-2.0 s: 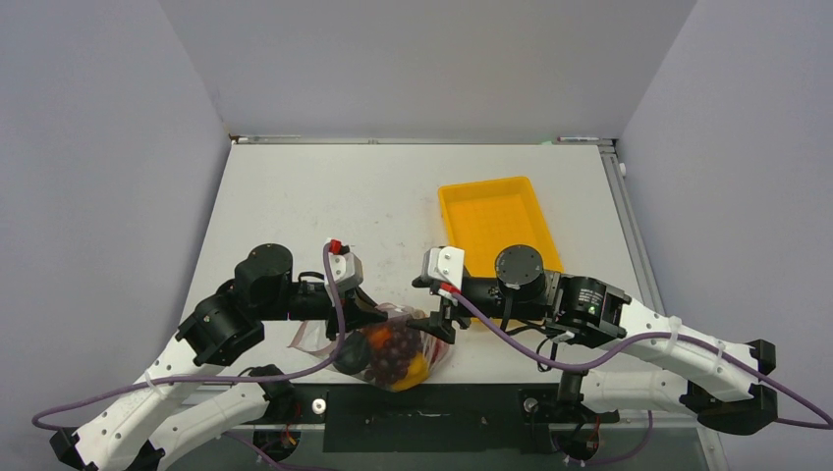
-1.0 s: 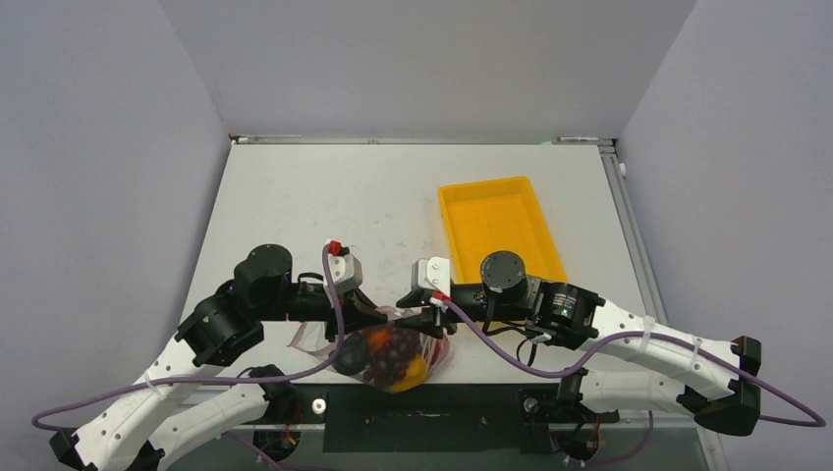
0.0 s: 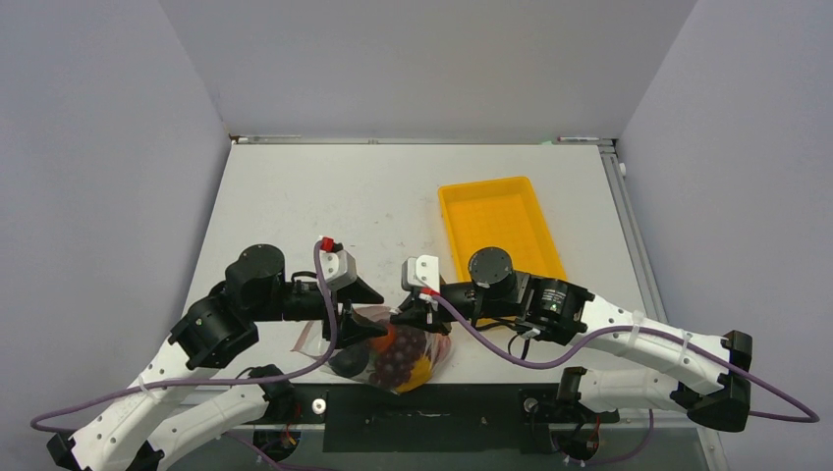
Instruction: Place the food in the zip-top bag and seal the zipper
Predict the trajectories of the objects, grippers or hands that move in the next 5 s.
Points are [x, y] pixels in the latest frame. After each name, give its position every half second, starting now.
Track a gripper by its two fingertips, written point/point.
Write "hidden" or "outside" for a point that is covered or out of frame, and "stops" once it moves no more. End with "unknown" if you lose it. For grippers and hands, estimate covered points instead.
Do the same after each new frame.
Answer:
clear zip-top bag of toy food: [383, 349] [383, 350] [383, 350] [383, 351] [386, 350] [391, 348] [399, 345] [412, 333] [417, 328] [408, 334] [399, 339]
robot's left gripper: [384, 304]/[388, 328] [388, 289]/[394, 322] [393, 295]/[396, 320] [396, 308]/[397, 318] [395, 314]/[395, 315] [393, 313]/[393, 314] [392, 311]/[392, 312] [387, 311]/[387, 311] [380, 309]/[380, 310] [376, 322]/[376, 322] [379, 316]/[379, 316]
robot's right gripper: [389, 318]/[389, 317] [388, 321]/[388, 320] [388, 322]/[388, 321] [388, 322]/[388, 322] [387, 322]/[387, 322] [389, 316]/[390, 316] [404, 306]/[404, 306] [423, 288]/[423, 288] [445, 269]/[445, 268] [449, 249]/[452, 246] [414, 282]/[427, 250]

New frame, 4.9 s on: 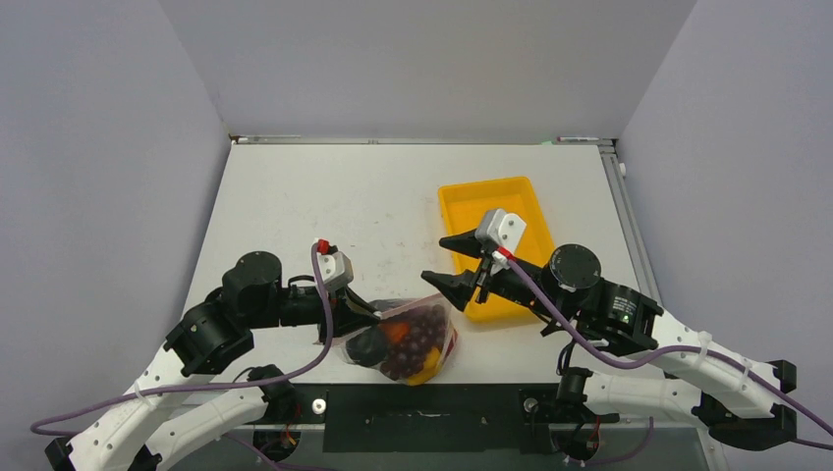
clear zip-top bag of toy food: [401, 338] [388, 341] [386, 342] [385, 342] [392, 339] [402, 329] [411, 321] [417, 315] [414, 303] [393, 287] [382, 235]
robot's left gripper: [379, 317]/[379, 317] [379, 314]/[379, 314] [377, 316]/[378, 316] [377, 316]/[377, 316] [374, 312]/[374, 312] [366, 309]/[366, 309] [354, 310]/[354, 310] [343, 310]/[343, 310] [330, 284]/[348, 309] [328, 271]/[353, 300] [338, 274]/[362, 305]
robot's right gripper: [422, 271]/[437, 244] [401, 303]/[407, 268] [392, 324]/[390, 293] [389, 313]/[389, 312] [398, 307]/[398, 306] [413, 293]/[413, 293] [427, 279]/[428, 279] [432, 276]/[432, 275] [431, 273]/[431, 273] [405, 255]/[405, 255] [380, 188]/[380, 188]

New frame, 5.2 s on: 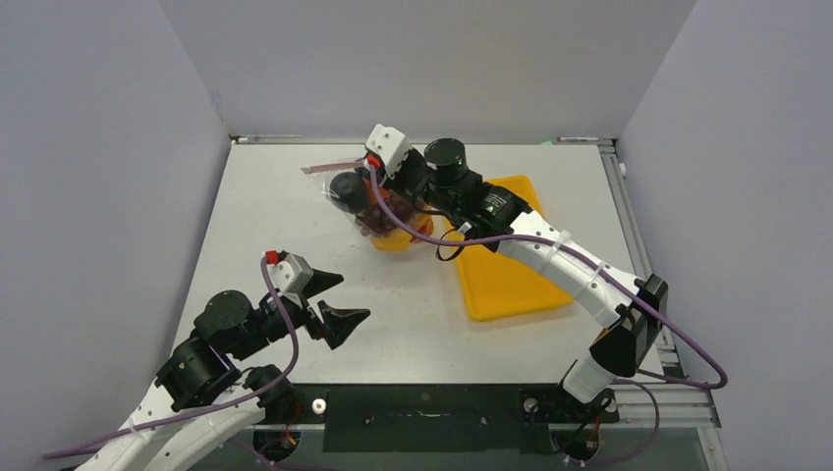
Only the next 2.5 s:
clear zip-top bag of toy food: [377, 204] [380, 214] [381, 229] [381, 244] stops
robot's left gripper: [344, 279]/[368, 308] [343, 278]/[368, 306] [343, 274]/[369, 302] [341, 270]/[369, 293] [330, 265]/[361, 281] [323, 263]/[356, 278]
robot's right gripper: [380, 165]/[380, 164] [381, 235]/[382, 235] [385, 256]/[398, 227] [410, 256]/[436, 220] [455, 253]/[490, 232] [478, 257]/[515, 245]

